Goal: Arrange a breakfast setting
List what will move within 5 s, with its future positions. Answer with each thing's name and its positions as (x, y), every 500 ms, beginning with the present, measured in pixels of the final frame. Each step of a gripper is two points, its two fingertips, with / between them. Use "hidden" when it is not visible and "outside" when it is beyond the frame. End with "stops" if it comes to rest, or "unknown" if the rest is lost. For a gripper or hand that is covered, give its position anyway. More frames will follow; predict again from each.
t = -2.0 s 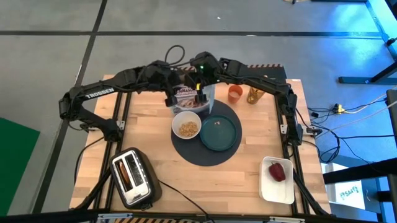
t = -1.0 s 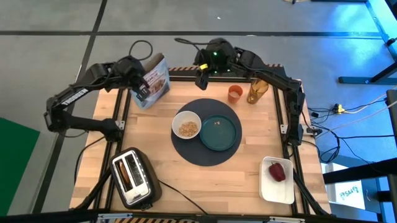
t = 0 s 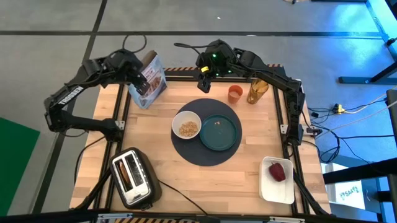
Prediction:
robot's left gripper: (140, 74)/(146, 79) (137, 69)/(144, 75) (156, 67)/(161, 74) (187, 91)/(189, 98) (202, 103)/(203, 110) (201, 97)/(204, 104) (202, 98)/(205, 103) (180, 121)/(183, 124) (159, 152)/(163, 151) (120, 172)/(129, 173) (119, 169)/(128, 170)
robot's right gripper: (194, 77)/(197, 70) (193, 78)/(196, 70) (202, 95)/(205, 88) (229, 115)/(233, 107) (262, 161)/(267, 154) (269, 172)/(280, 163) (268, 174)/(279, 167) (260, 173)/(269, 164) (248, 144)/(255, 134) (231, 147)/(236, 138) (231, 147)/(236, 138)

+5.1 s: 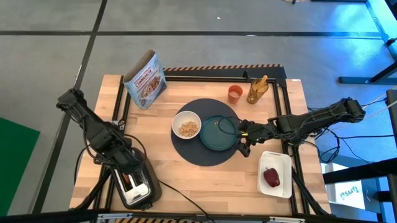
bagel half: (124, 173) (124, 173) (155, 153) (187, 132) (209, 118) (218, 114) (226, 110) stops
robot's left gripper: (120, 169)/(129, 171) (124, 173)/(126, 173) (117, 166)/(118, 166) (162, 127)/(162, 128) (206, 119)/(205, 120) (215, 113)/(215, 113) (217, 116)/(215, 118) (214, 105)/(213, 109) (221, 98)/(223, 100) (224, 100)/(226, 103) (219, 102)/(221, 104)
robot's right gripper: (231, 147)/(236, 138) (231, 147)/(236, 137) (229, 143)/(234, 134) (230, 145)/(234, 136) (243, 138)/(250, 132) (252, 130)/(260, 127) (254, 131)/(262, 128) (252, 129)/(260, 127) (242, 127)/(251, 126) (242, 128)/(251, 127) (241, 123)/(251, 123)

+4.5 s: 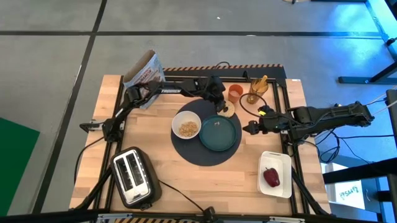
bagel half: (226, 109) (226, 109) (226, 109) (226, 109) (226, 108) (224, 110) (221, 115) (220, 124) (218, 131) stops
robot's left gripper: (224, 100)/(226, 103) (219, 102)/(221, 104) (213, 94)/(215, 97) (211, 89)/(213, 92) (211, 89)/(213, 92) (211, 89)/(212, 92) (209, 88)/(211, 92) (210, 87)/(212, 90) (208, 89)/(209, 92) (211, 107)/(212, 111) (221, 109)/(222, 112)
robot's right gripper: (242, 128)/(251, 127) (241, 123)/(251, 123) (232, 112)/(239, 113) (229, 113)/(235, 112) (231, 110)/(234, 110) (231, 111)/(231, 111) (229, 106)/(230, 106) (226, 124)/(226, 123) (230, 129)/(236, 126) (260, 165)/(265, 163) (268, 179)/(278, 173)

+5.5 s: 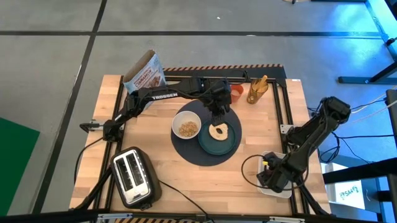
dark red apple: hidden hidden (251, 148) (243, 140) (240, 138) (240, 134) (240, 131) (239, 133) (230, 139) (222, 143) (220, 143)
robot's left gripper: (223, 112)/(224, 117) (218, 109)/(220, 116) (238, 119)/(236, 125) (243, 130)/(240, 135) (242, 129)/(239, 133) (238, 128)/(234, 133) (240, 129)/(236, 134) (240, 131)/(240, 131) (231, 138)/(231, 138) (226, 142)/(226, 143) (224, 136)/(224, 138)
robot's right gripper: (264, 179)/(275, 174) (260, 173)/(269, 168) (247, 152)/(254, 143) (237, 145)/(243, 133) (234, 143)/(241, 131) (236, 138)/(243, 127) (235, 137)/(241, 125) (234, 139)/(240, 126) (234, 143)/(242, 128) (237, 142)/(245, 131) (242, 127)/(252, 121)

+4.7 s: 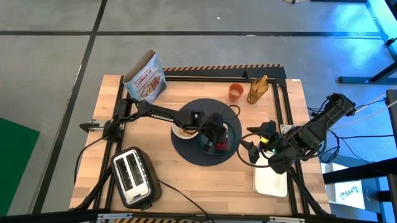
small orange cup: (236, 92) (236, 92) (236, 92) (236, 92) (236, 92) (236, 92) (234, 91) (221, 94) (206, 103) stops
robot's left gripper: (225, 141)/(225, 141) (224, 130)/(223, 135) (215, 93)/(216, 101) (197, 75)/(200, 82) (195, 80)/(198, 87) (193, 81)/(197, 87) (193, 79)/(196, 85) (191, 79)/(195, 85) (189, 79)/(193, 85) (187, 81)/(191, 87) (187, 81)/(191, 87)
robot's right gripper: (238, 140)/(246, 129) (243, 117)/(255, 112) (246, 94)/(258, 90) (241, 82)/(252, 76) (234, 86)/(241, 77) (237, 86)/(241, 81) (236, 86)/(237, 84) (223, 85)/(223, 85) (208, 98)/(208, 98) (207, 100)/(208, 98) (221, 88)/(227, 82)

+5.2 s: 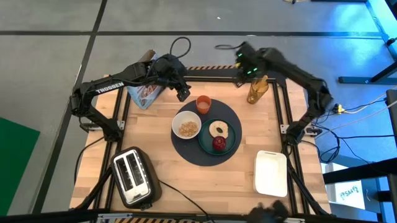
amber glass with wooden utensils: (257, 91) (257, 91) (257, 91) (257, 91) (258, 90) (258, 89) (259, 89) (255, 86) (251, 84) stops
robot's right gripper: (239, 79)/(246, 74) (263, 71)/(271, 68) (263, 79)/(269, 75) (263, 79)/(267, 77) (262, 82)/(266, 79) (262, 82)/(263, 81) (265, 81)/(265, 81) (258, 80)/(259, 79) (257, 77)/(258, 77) (257, 81)/(258, 81) (258, 76)/(259, 76)

